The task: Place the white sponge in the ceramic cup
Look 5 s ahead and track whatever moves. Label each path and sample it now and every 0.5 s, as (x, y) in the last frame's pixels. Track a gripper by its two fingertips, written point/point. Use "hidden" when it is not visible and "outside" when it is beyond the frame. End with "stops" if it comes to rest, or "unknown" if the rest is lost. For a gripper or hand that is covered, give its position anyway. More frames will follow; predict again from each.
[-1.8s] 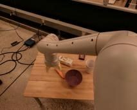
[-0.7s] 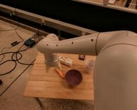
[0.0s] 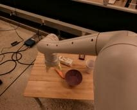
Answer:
robot's right gripper: (48, 73)/(61, 71) (48, 73)/(61, 71) (48, 73)/(61, 71) (48, 73)/(61, 71) (48, 73)/(61, 71) (48, 73)/(61, 71) (48, 73)/(61, 71) (48, 73)/(61, 71) (48, 73)/(61, 71) (45, 72)/(57, 69) (45, 71)/(56, 68)

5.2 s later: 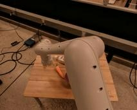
robot's right gripper: (44, 71)/(55, 67) (43, 69)/(54, 65) (45, 65)/(54, 61) (45, 65)/(54, 61) (45, 63)/(54, 60) (44, 63)/(53, 59) (44, 64)/(53, 60) (44, 63)/(53, 59) stops

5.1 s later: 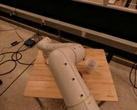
white sponge: (50, 62) (50, 62) (49, 61) (49, 59) (51, 57) (55, 54) (59, 52) (62, 52) (64, 53) (66, 54) (68, 55)
robot's right gripper: (45, 63)/(54, 59) (45, 63)/(54, 59) (47, 61)/(51, 59) (48, 59)/(49, 58) (48, 56)/(48, 56) (53, 53)/(53, 53) (57, 51)/(58, 51) (62, 50)/(63, 50) (64, 52)/(65, 52) (67, 53)/(68, 53) (69, 54)/(70, 54)

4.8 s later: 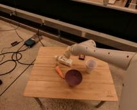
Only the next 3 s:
white sponge: (67, 55) (69, 56) (70, 55) (70, 55) (70, 55) (72, 54) (73, 54)
robot's right gripper: (68, 53)/(69, 54) (71, 55)/(71, 55) (71, 54)/(72, 54) (71, 54)/(72, 54) (71, 54)/(72, 54) (72, 53)/(73, 54) (77, 52)/(78, 53)

